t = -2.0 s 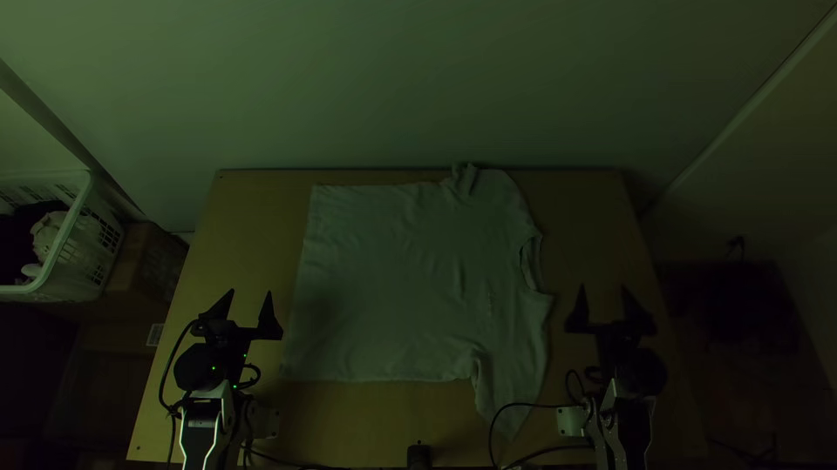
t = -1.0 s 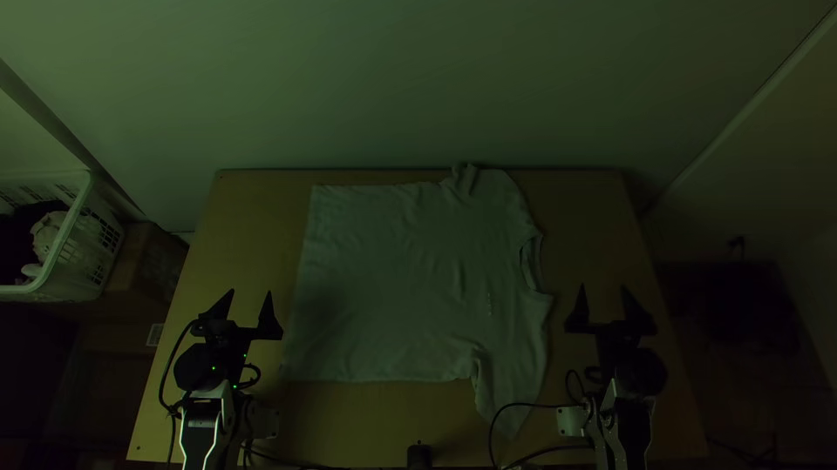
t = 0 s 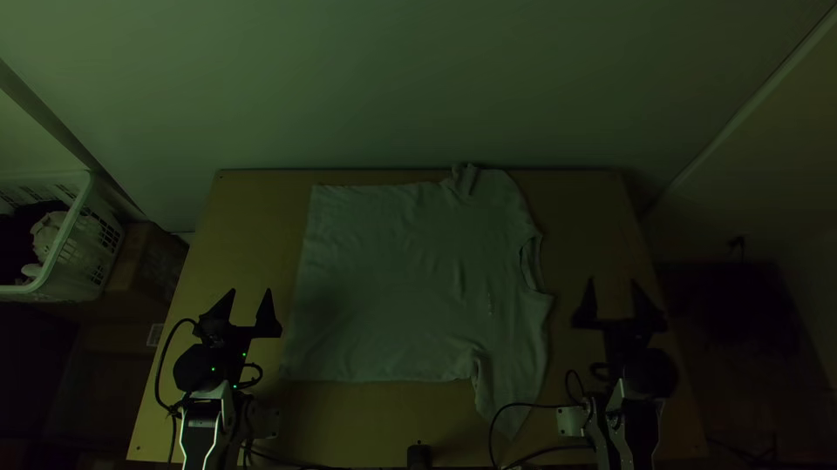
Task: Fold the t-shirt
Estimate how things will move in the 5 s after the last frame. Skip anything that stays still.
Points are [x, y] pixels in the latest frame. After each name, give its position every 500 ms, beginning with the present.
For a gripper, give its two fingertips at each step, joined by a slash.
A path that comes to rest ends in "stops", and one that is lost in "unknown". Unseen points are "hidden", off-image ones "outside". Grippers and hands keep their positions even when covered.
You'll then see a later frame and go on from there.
robot's left gripper: [233, 289]/[273, 289] [216, 261]/[259, 261] [208, 200]/[254, 200] [225, 150]/[269, 152] [253, 145]/[293, 147] [273, 162]/[309, 164] [284, 172]/[317, 174] [292, 182]/[322, 184] [293, 186]/[323, 188] stops
robot's right gripper: [588, 276]/[632, 278] [609, 235]/[659, 237] [618, 187]/[670, 188] [611, 146]/[661, 149] [581, 132]/[624, 134] [545, 138]/[582, 139] [520, 152]/[554, 153] [514, 157]/[547, 158] [512, 163]/[544, 165] [503, 176]/[534, 178] [499, 180]/[528, 183]

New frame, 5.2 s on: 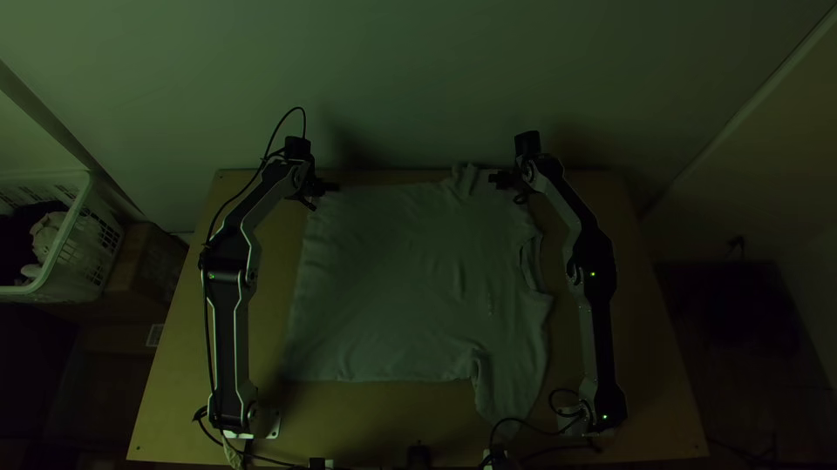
robot's left gripper: [299, 187]/[329, 189] [298, 186]/[328, 188] [294, 172]/[325, 173] [303, 171]/[303, 171] [302, 177]/[302, 177] [297, 194]/[297, 194] [293, 212]/[293, 212] [290, 229]/[290, 229] [275, 241]/[308, 242] [271, 240]/[305, 241] [255, 278]/[291, 282]
robot's right gripper: [498, 181]/[527, 184] [495, 182]/[524, 183] [500, 171]/[529, 172] [505, 170]/[535, 172] [506, 180]/[537, 180] [512, 197]/[544, 197] [514, 218]/[547, 217] [514, 243]/[547, 242] [514, 256]/[547, 255] [526, 253]/[562, 255] [538, 281]/[576, 287]

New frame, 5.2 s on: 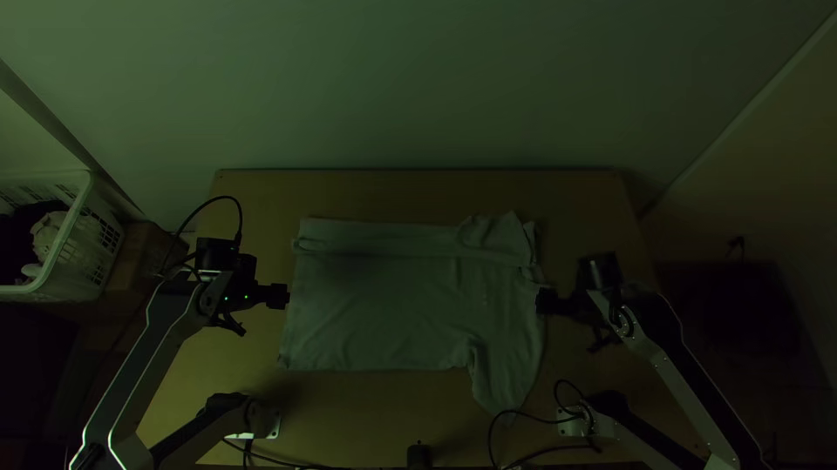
light grey t-shirt: [421, 299] [421, 299] [421, 299] [421, 299] [421, 299] [421, 299] [421, 299] [421, 295] [421, 275] [421, 262] [421, 255]
robot's left gripper: [249, 290]/[287, 294] [244, 335]/[283, 339] [252, 349]/[286, 363] [259, 356]/[291, 373] [265, 355]/[297, 373] [269, 347]/[301, 364] [267, 344]/[300, 360] [267, 321]/[302, 332] [259, 281]/[296, 288] [287, 243]/[287, 243] [299, 214]/[299, 214]
robot's right gripper: [537, 298]/[575, 305] [528, 337]/[565, 348] [525, 350]/[562, 360] [521, 355]/[559, 363] [516, 356]/[553, 362] [511, 356]/[547, 361] [513, 357]/[549, 359] [516, 332]/[553, 335] [528, 295]/[566, 299] [526, 264]/[563, 269] [520, 239]/[554, 245]

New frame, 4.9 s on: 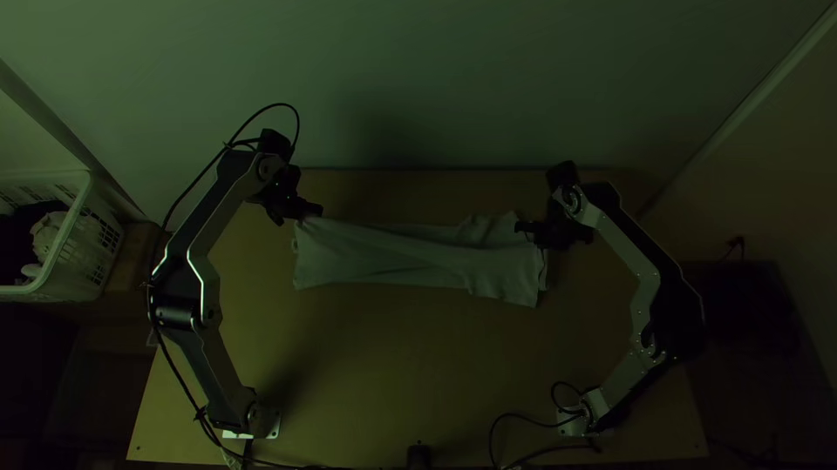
light grey t-shirt: [421, 256] [421, 254] [421, 253] [421, 253] [421, 253] [421, 253] [405, 254] [379, 255] [360, 256] [368, 255] [377, 254]
robot's left gripper: [297, 218]/[297, 218] [287, 216]/[319, 224] [287, 215]/[317, 217] [279, 228]/[301, 220] [282, 244]/[301, 235] [305, 249]/[323, 241] [340, 248]/[362, 245] [315, 252]/[341, 249] [241, 250]/[272, 246] [240, 229]/[277, 232] [300, 216]/[338, 224]
robot's right gripper: [521, 242]/[555, 248] [517, 225]/[550, 231] [531, 211]/[565, 217] [551, 183]/[587, 193] [565, 165]/[603, 178] [571, 160]/[610, 174] [574, 164]/[613, 177] [572, 175]/[611, 188] [566, 185]/[604, 198] [573, 193]/[610, 206] [589, 202]/[625, 219]

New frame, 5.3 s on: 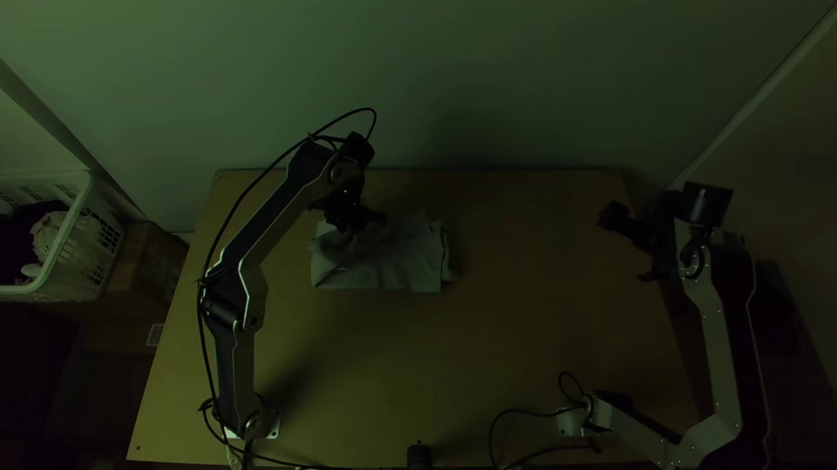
robot's left gripper: [335, 226]/[371, 234] [374, 234]/[408, 243] [416, 226]/[450, 232] [382, 195]/[418, 199] [290, 152]/[332, 150] [180, 160]/[230, 153] [135, 225]/[188, 214] [162, 280]/[213, 272] [194, 284]/[238, 277] [205, 290]/[247, 284] [205, 290]/[246, 284]
robot's right gripper: [597, 208]/[632, 226] [597, 223]/[632, 240] [588, 240]/[622, 257] [585, 220]/[621, 234] [614, 161]/[658, 168] [653, 132]/[712, 132] [649, 189]/[714, 185] [619, 251]/[679, 247] [589, 274]/[637, 272] [609, 285]/[654, 293] [613, 286]/[659, 295]

